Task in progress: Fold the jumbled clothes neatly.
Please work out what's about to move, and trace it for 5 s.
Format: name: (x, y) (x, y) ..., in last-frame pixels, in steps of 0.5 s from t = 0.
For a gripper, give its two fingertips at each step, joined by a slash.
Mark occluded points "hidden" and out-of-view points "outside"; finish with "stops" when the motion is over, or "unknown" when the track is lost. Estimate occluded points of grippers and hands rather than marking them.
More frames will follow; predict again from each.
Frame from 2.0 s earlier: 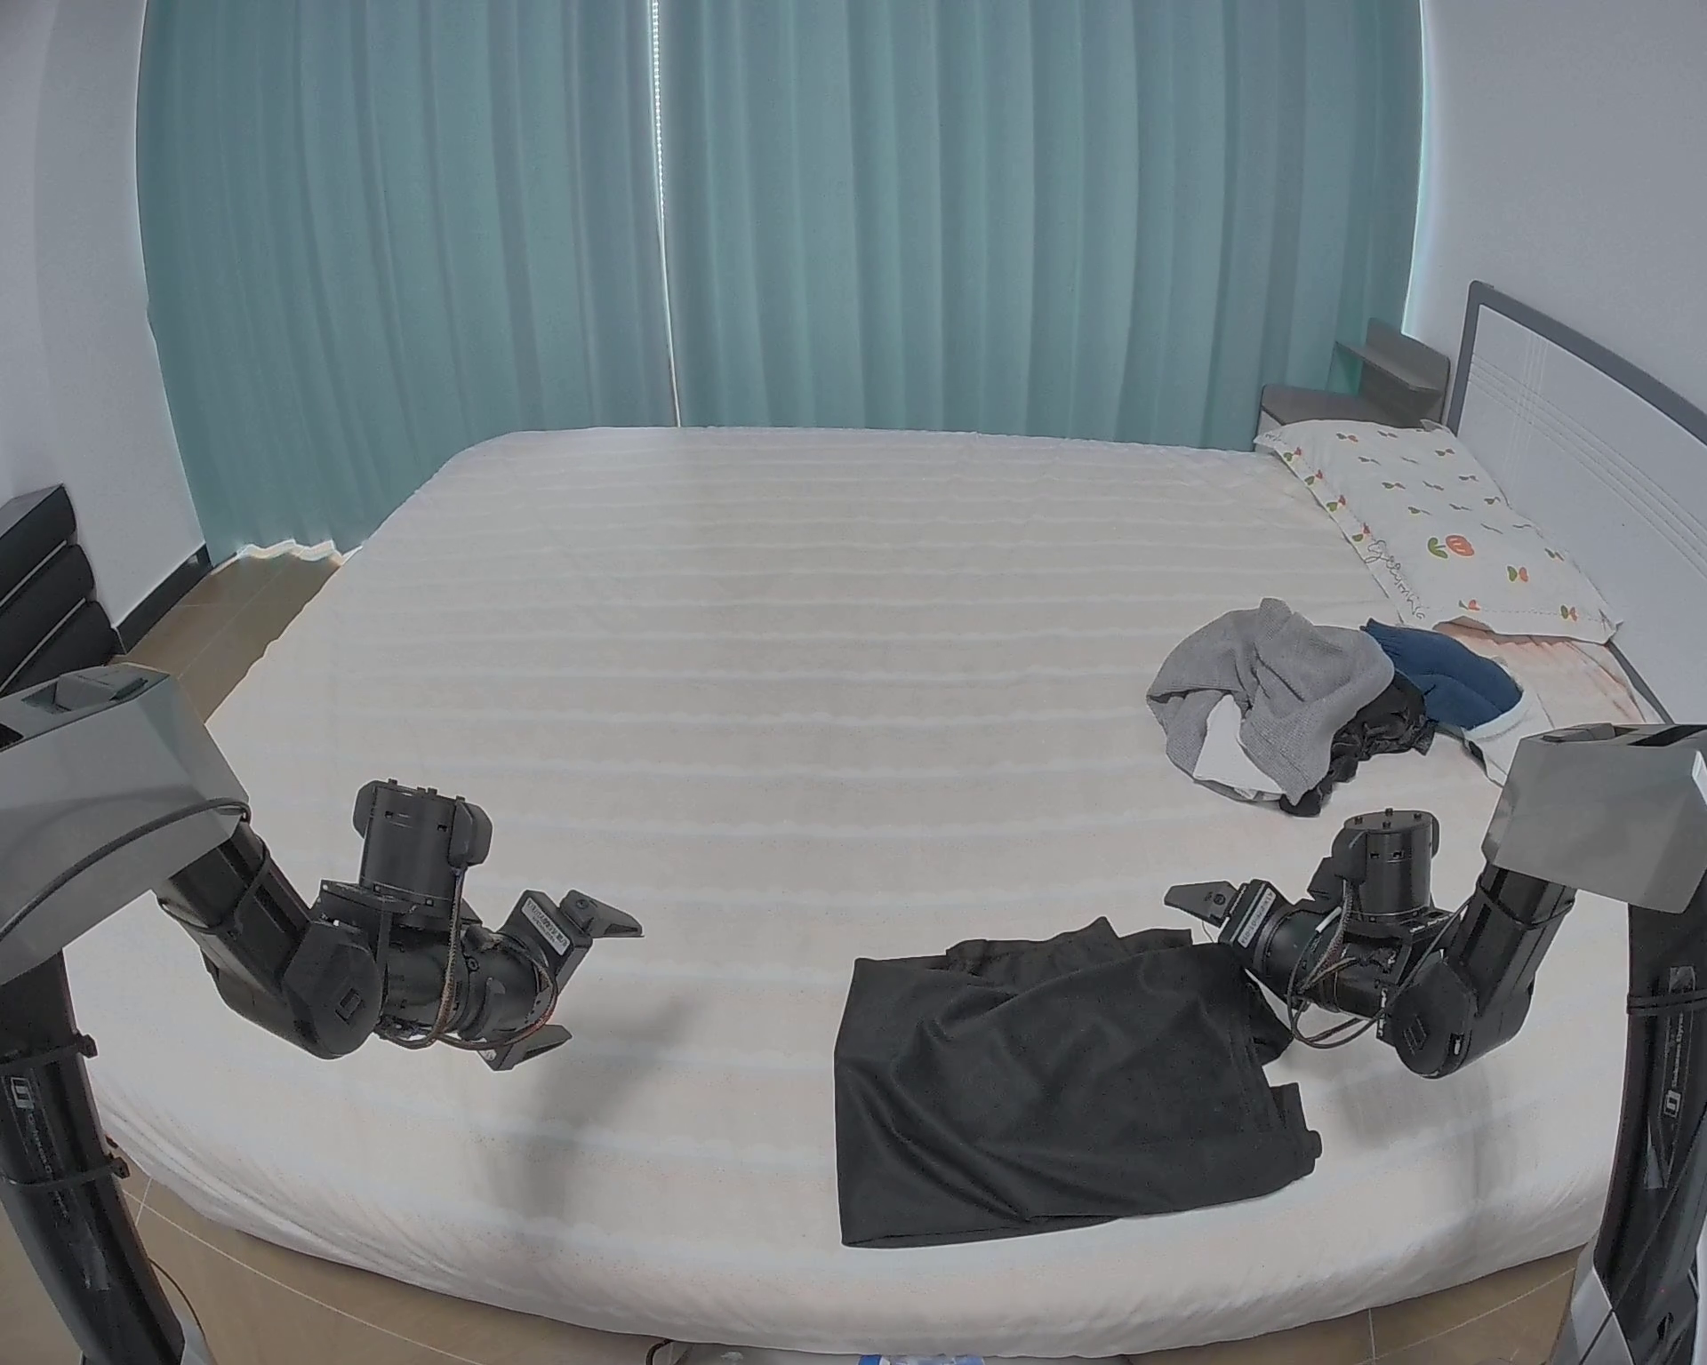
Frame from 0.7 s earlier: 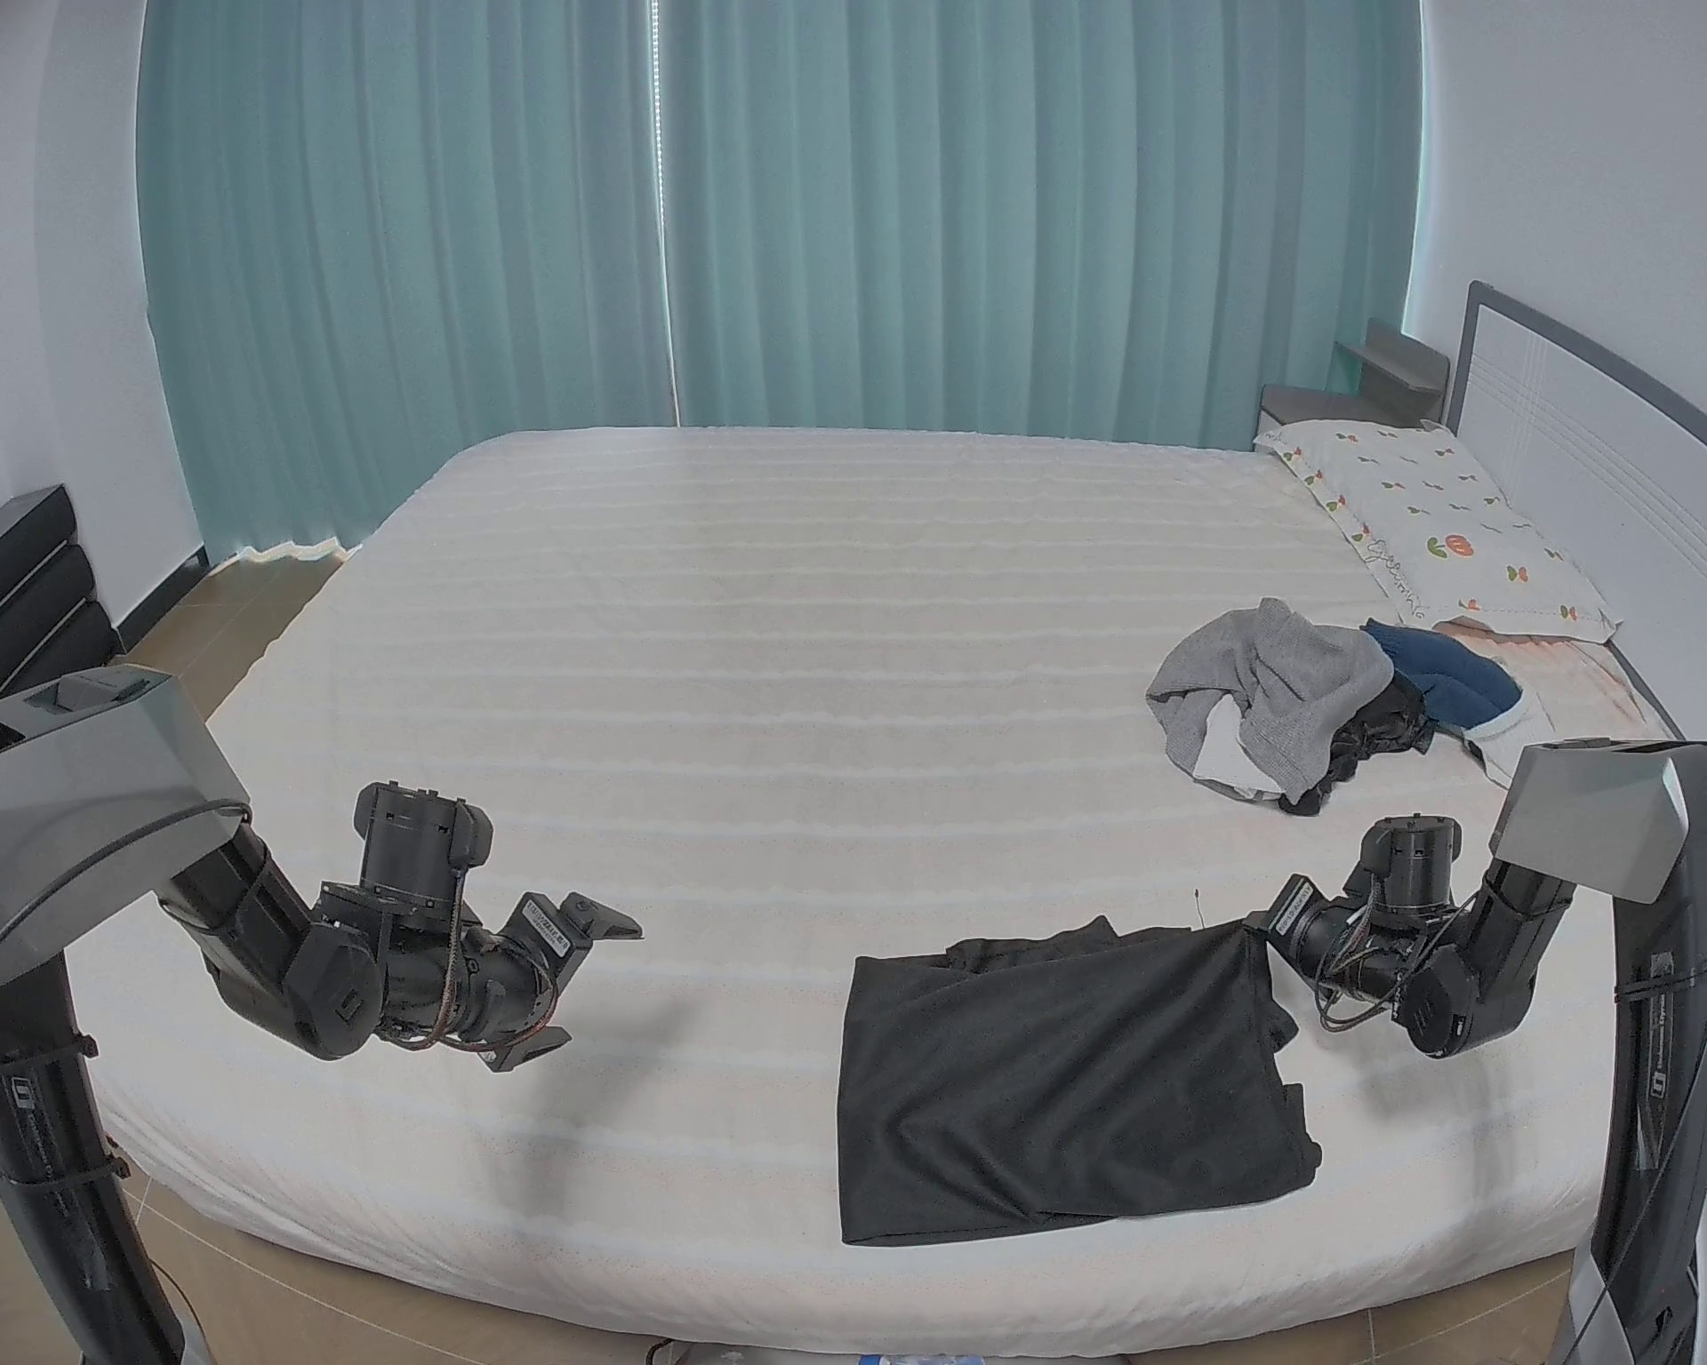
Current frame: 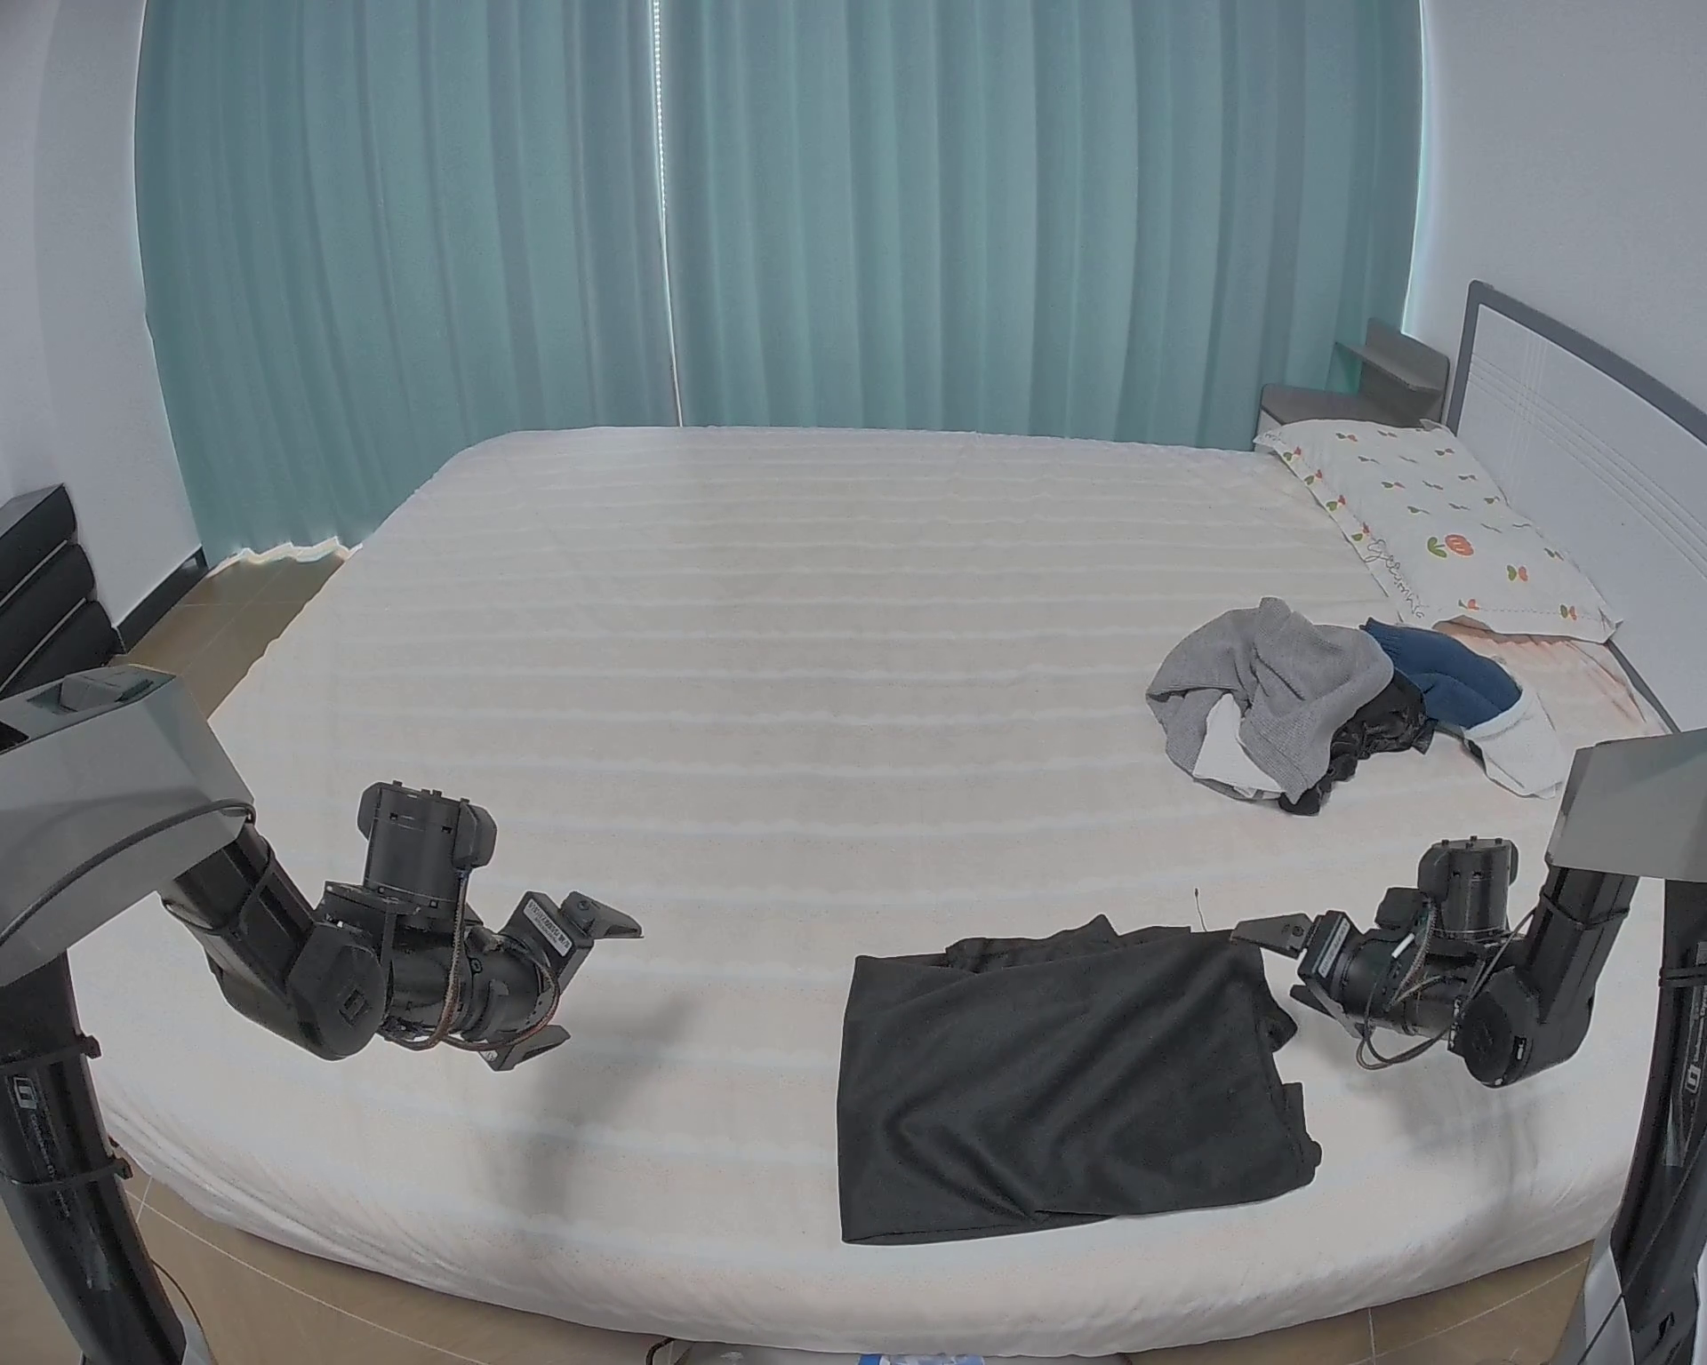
black garment: (1064, 1085) (1060, 1051) (1055, 1016) (1058, 1003) (1065, 1005) (1073, 1033) (1079, 1057) stops
robot's right gripper: (1245, 926)/(1300, 982) (1247, 1012)/(1308, 1047) (1257, 1056)/(1275, 1063) (1285, 1083)/(1289, 1083) (1289, 1071)/(1316, 1074) (1271, 945)/(1330, 994) (1224, 886)/(1277, 945) (1238, 903)/(1254, 922) (1268, 891)/(1270, 895) (1283, 884)/(1286, 888) (1282, 894)/(1287, 901)

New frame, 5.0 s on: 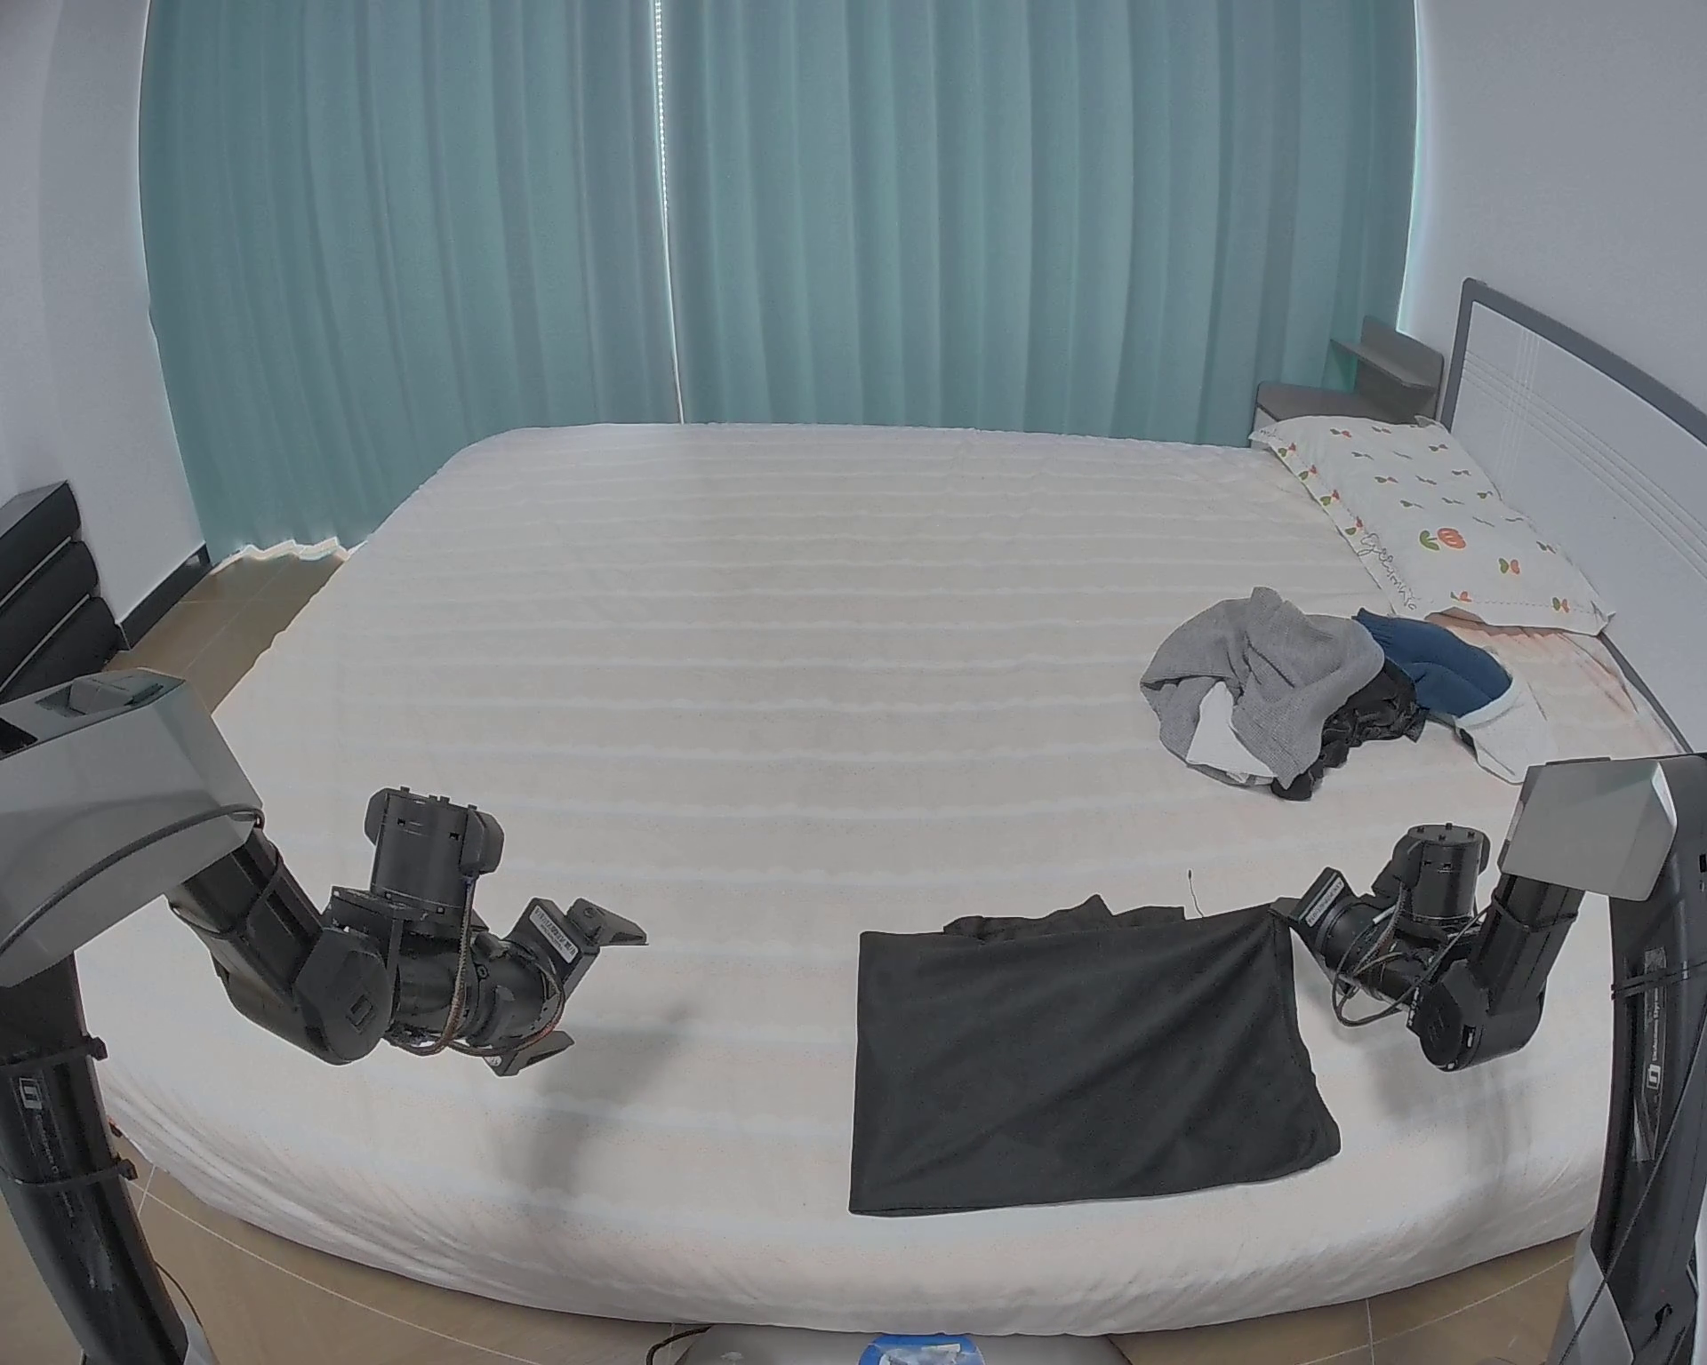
black garment: (1088, 1061) (1088, 1061) (1064, 1062) (995, 1069) (947, 1078) stops
robot's left gripper: (570, 1039)/(640, 941) (571, 1037)/(641, 938) (571, 1037)/(641, 938) (575, 1037)/(645, 939) (597, 980)/(686, 902) (682, 964)/(779, 902) (724, 959)/(761, 937) (724, 948)/(730, 945) (717, 947)/(722, 944) (717, 947)/(722, 944) (673, 979)/(768, 920)
robot's right gripper: (1282, 894)/(1287, 901) (1261, 868)/(1306, 936) (1263, 888)/(1306, 955) (1257, 911)/(1302, 977) (1214, 1011)/(1271, 1052) (1187, 1045)/(1248, 1077) (1184, 1048)/(1245, 1081) (1157, 1124)/(1227, 1133) (1185, 1164)/(1193, 1164) (1197, 1172)/(1206, 1171) (1157, 1111)/(1229, 1115)

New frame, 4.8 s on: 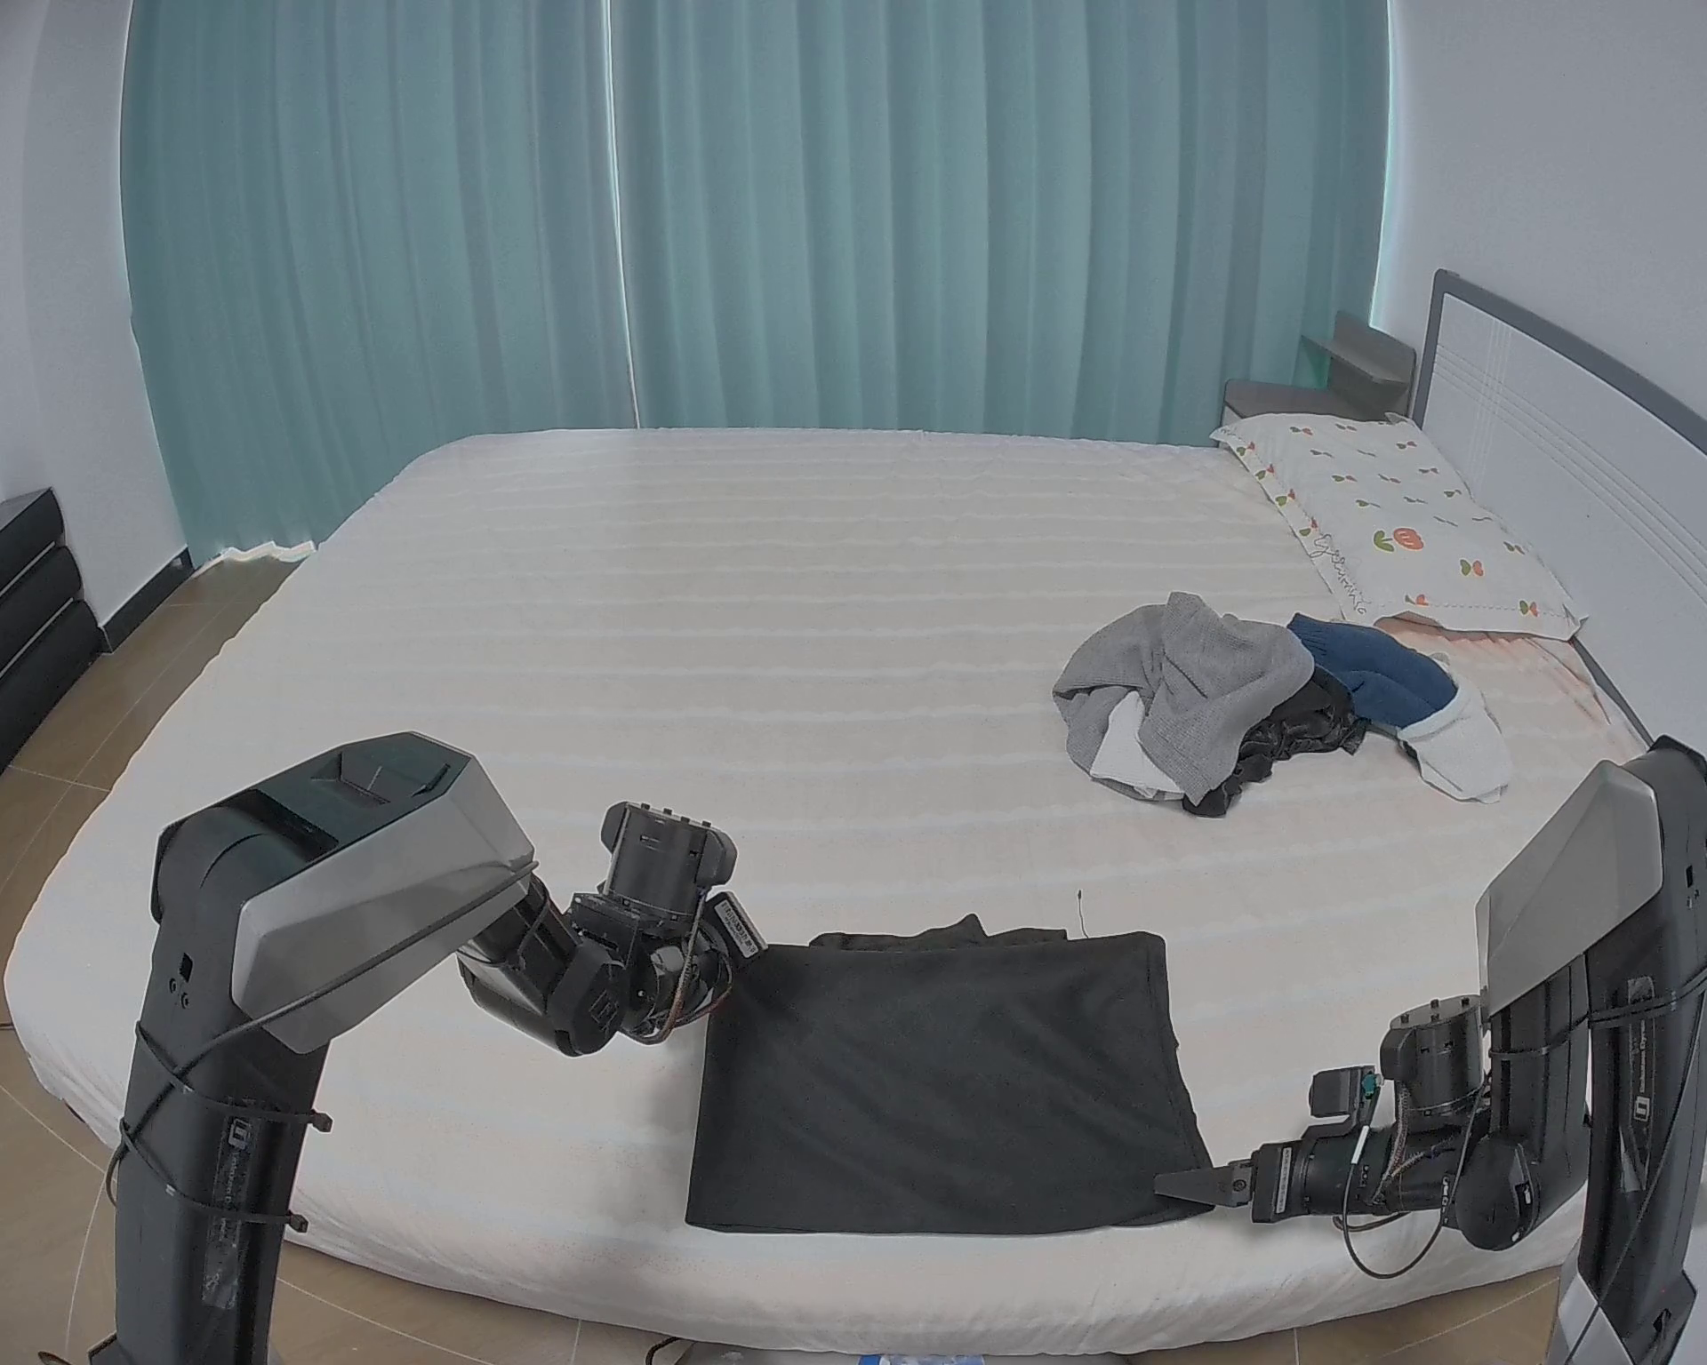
robot's left gripper: (691, 968)/(748, 933) (673, 976)/(768, 916) (674, 976)/(769, 915) (675, 977)/(769, 917) (674, 992)/(766, 926) (674, 1039)/(778, 1000) (682, 1061)/(793, 1031) (703, 1067)/(796, 1043) (744, 1058)/(750, 1057) stops
robot's right gripper: (1162, 1171)/(1235, 1161) (1149, 947)/(1214, 986) (1156, 927)/(1172, 941) (1167, 916)/(1170, 919) (1149, 887)/(1199, 944) (1161, 898)/(1208, 961) stops

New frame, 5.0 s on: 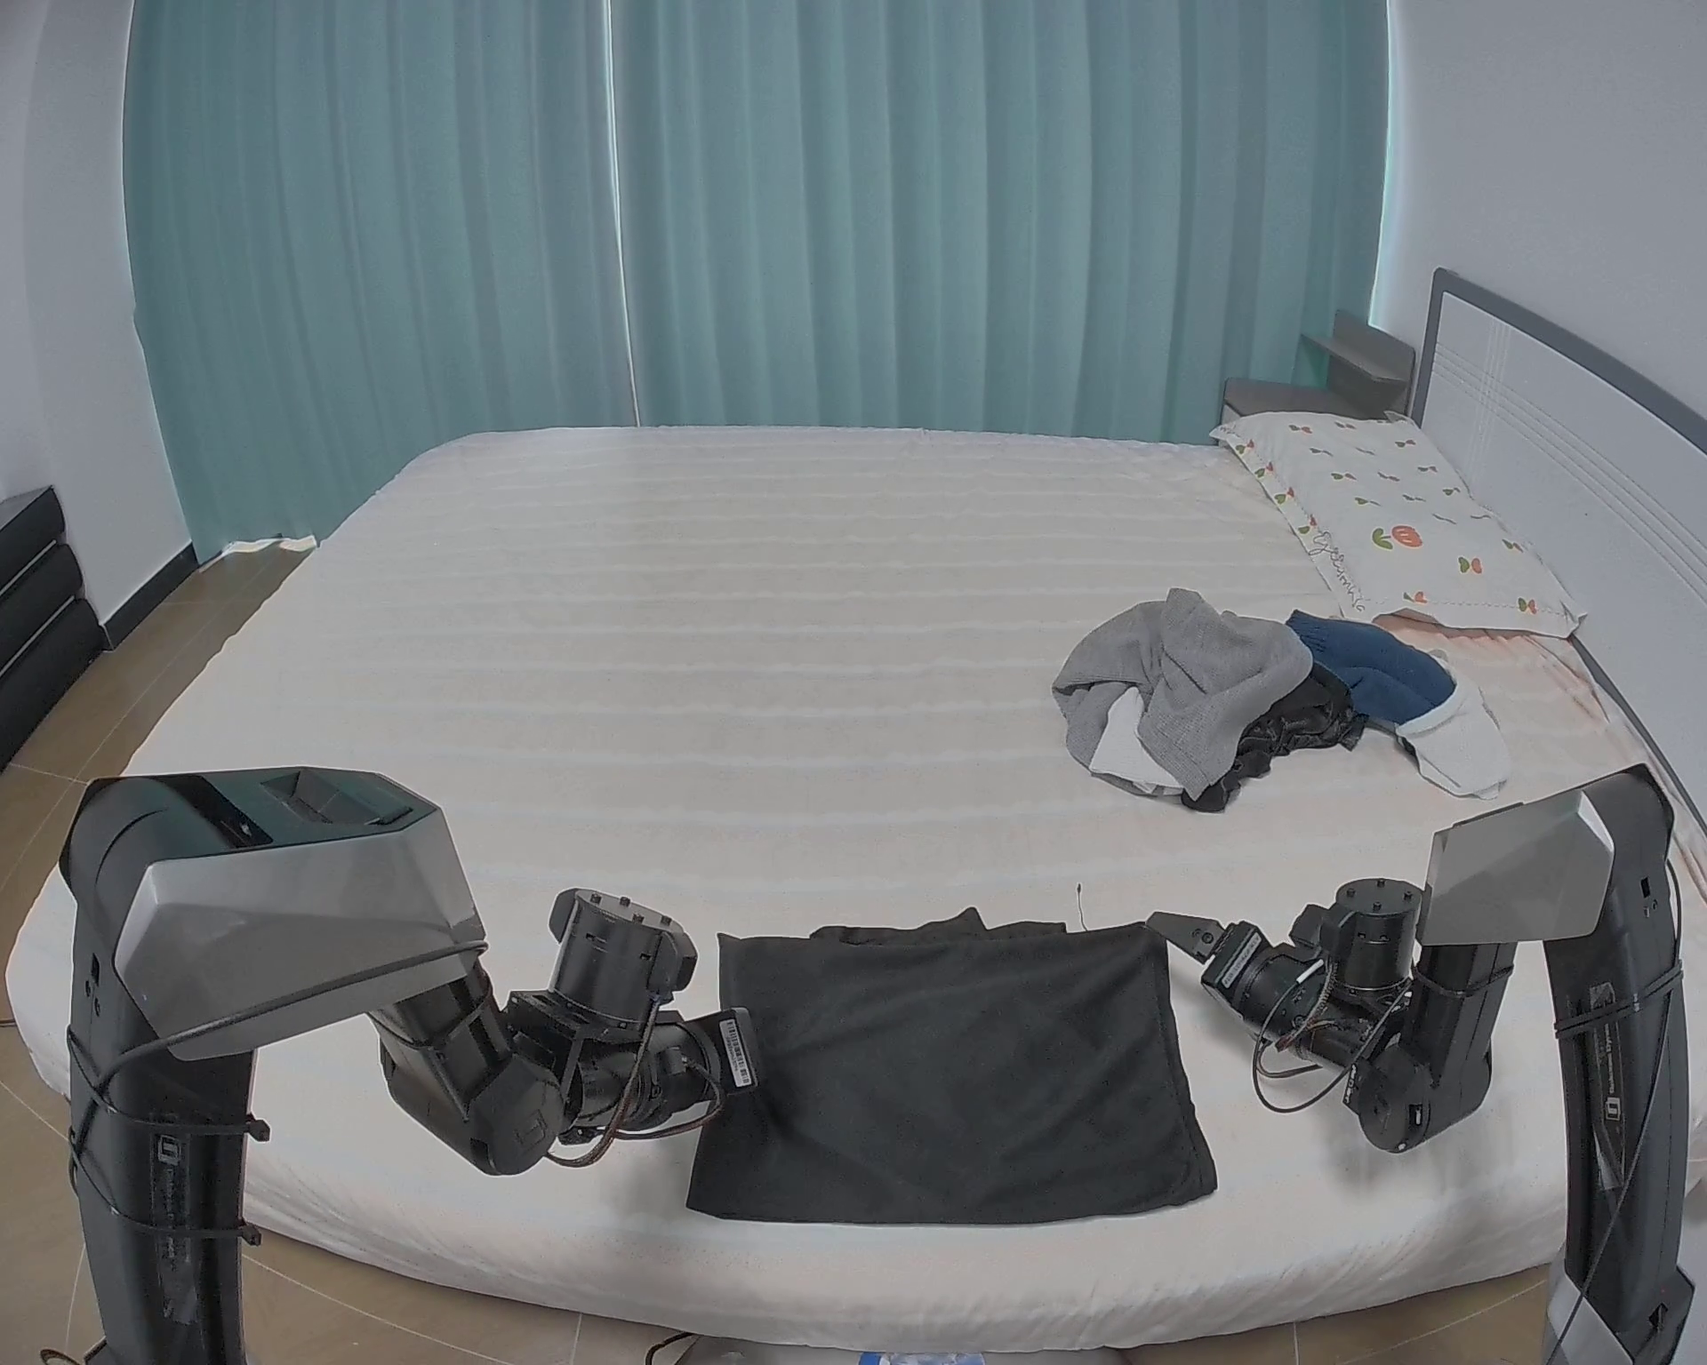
black garment: (947, 1072) (951, 1053) (955, 1034) (972, 1039) (978, 1043) (973, 1047) stops
robot's left gripper: (745, 1055)/(751, 1053) (748, 1042)/(755, 1040) (747, 1028)/(753, 1026) (742, 1026)/(748, 1024) (737, 1020)/(743, 1018) (734, 1019)/(740, 1017) (732, 1021)/(738, 1019) (688, 1044)/(785, 1008) (655, 1023)/(757, 970) (489, 932)/(597, 870) (269, 988)/(366, 921)
robot's right gripper: (1157, 909)/(1208, 967) (1156, 909)/(1208, 968) (1155, 911)/(1207, 969) (1154, 913)/(1206, 971) (1157, 910)/(1209, 969) (1156, 910)/(1209, 969) (1157, 910)/(1209, 969) (1157, 910)/(1209, 969) (1166, 907)/(1217, 967) (1170, 904)/(1218, 964) (1194, 887)/(1245, 949)

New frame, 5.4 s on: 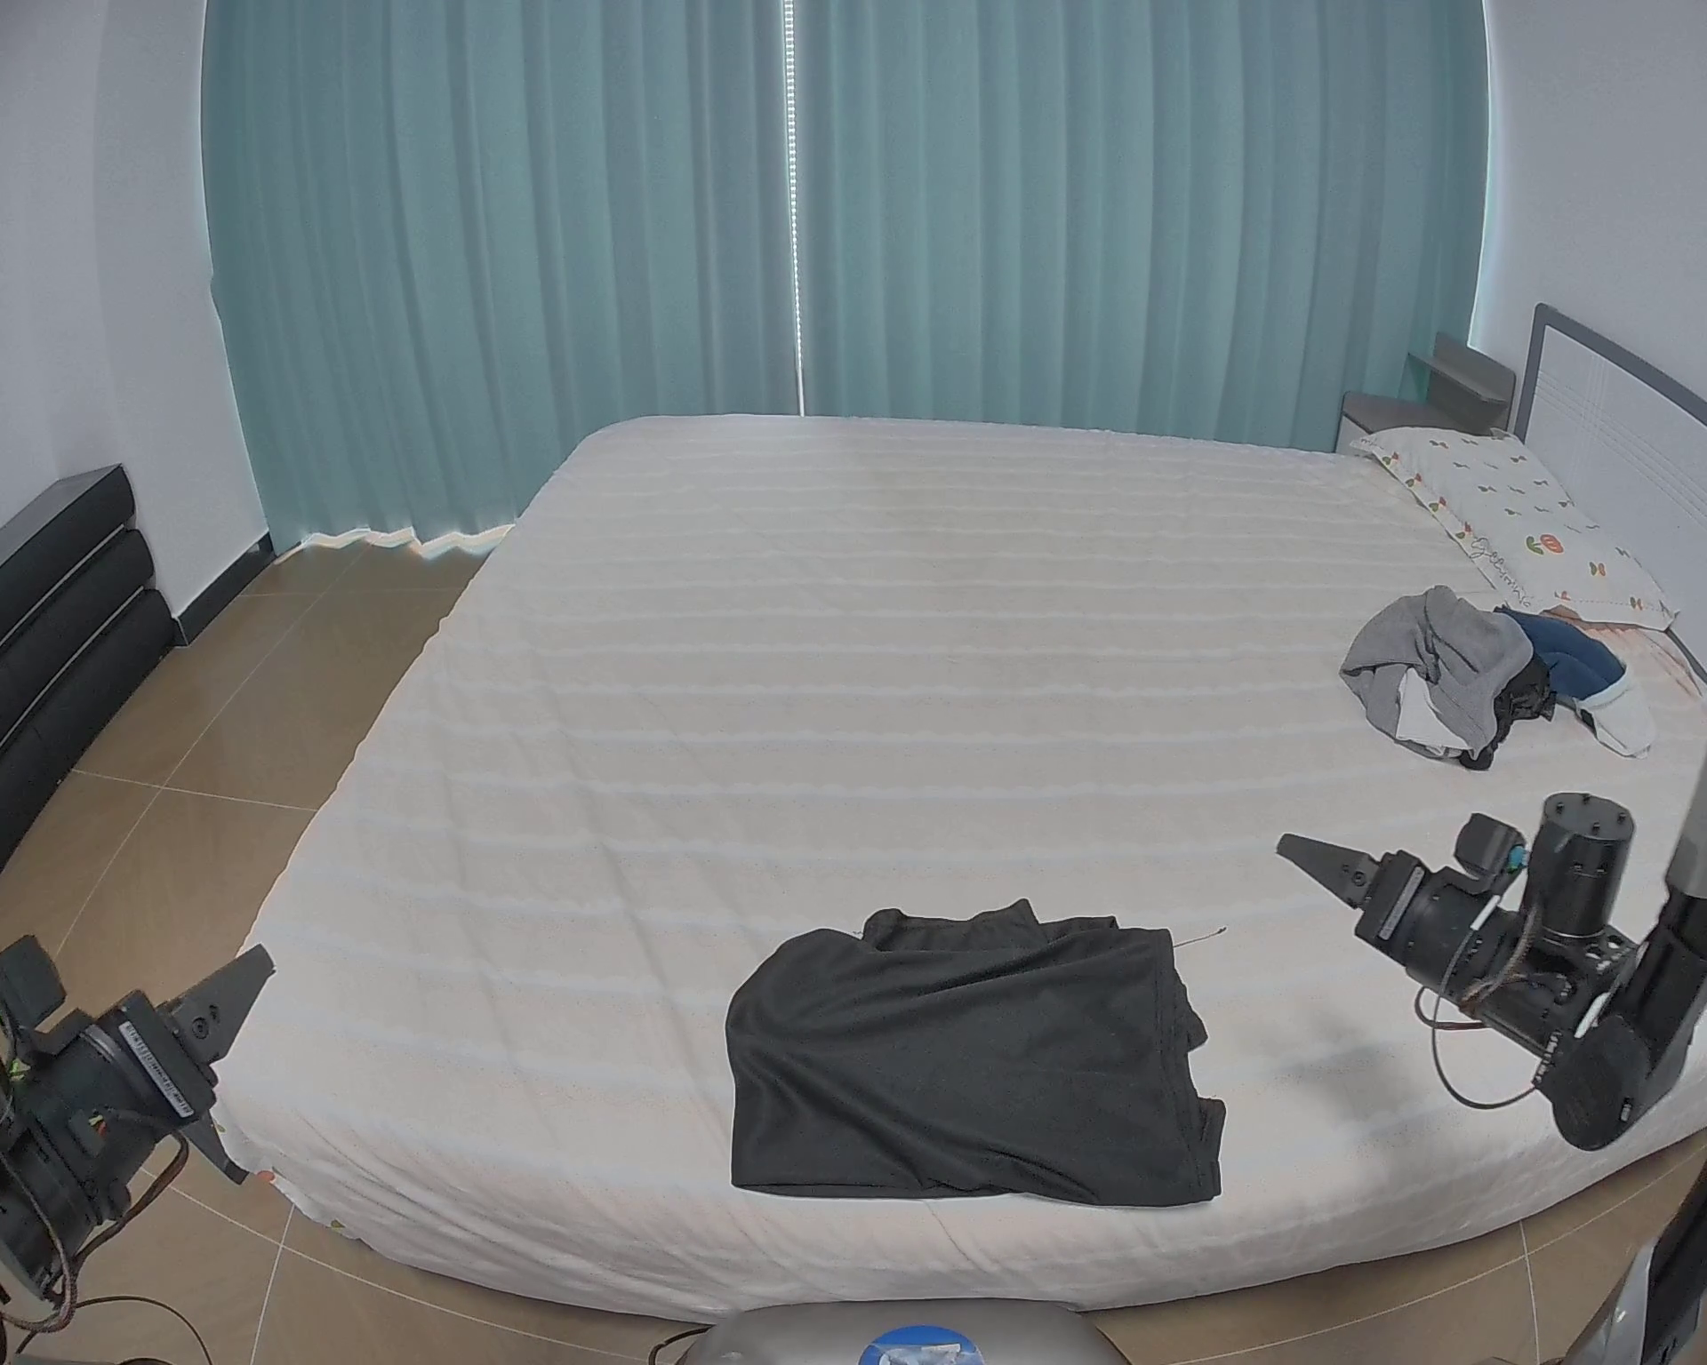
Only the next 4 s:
robot's left gripper: (163, 1015)/(254, 965) (49, 1046)/(139, 1040) outside/(88, 1091) outside/(96, 1143) (2, 1094)/(125, 1142) (47, 1111)/(171, 1176) (46, 1117)/(161, 1168) (42, 1120)/(151, 1160) (84, 1138)/(207, 1206)
robot's right gripper: (1300, 830)/(1364, 877) (1467, 908)/(1541, 902) (1537, 1151)/(1625, 1075) (1661, 1103)/outside (1631, 1132)/outside (1599, 1156)/(1699, 1065) (1611, 1139)/(1700, 1075) (1594, 1157)/(1688, 1090) (1594, 1157)/(1688, 1090)

